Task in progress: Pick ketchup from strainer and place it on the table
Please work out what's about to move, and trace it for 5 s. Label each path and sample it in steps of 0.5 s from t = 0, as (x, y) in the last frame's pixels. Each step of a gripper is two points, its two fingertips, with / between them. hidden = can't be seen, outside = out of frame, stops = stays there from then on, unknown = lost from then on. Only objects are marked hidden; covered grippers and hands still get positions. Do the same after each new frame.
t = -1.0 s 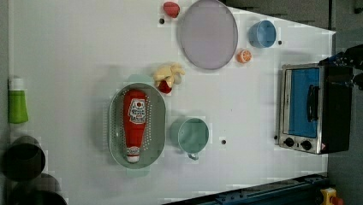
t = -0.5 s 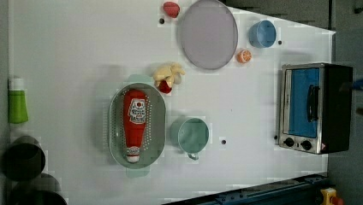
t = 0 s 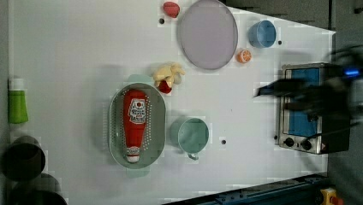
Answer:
red ketchup bottle: (134, 123) (134, 123) (134, 123) (134, 124) (136, 123) (149, 119) (162, 114) (183, 107) (235, 70) (291, 69) (277, 82)
black robot gripper: (254, 96)/(282, 108) (168, 136)/(199, 138) (137, 136)/(168, 138) (128, 132)/(154, 134) (123, 128)/(145, 130) (135, 123)/(158, 126) (147, 118)/(171, 123) (166, 112)/(192, 118) (220, 72)/(242, 77) (276, 69)/(297, 73) (264, 82)/(285, 86)

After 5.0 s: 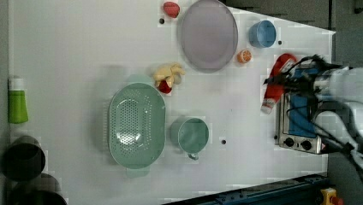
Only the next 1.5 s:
red ketchup bottle: (278, 82) (262, 92) (245, 102) (231, 111)
black robot gripper: (264, 82)/(285, 86) (264, 82)/(283, 89) (263, 82)/(282, 92) (262, 82)/(280, 94)

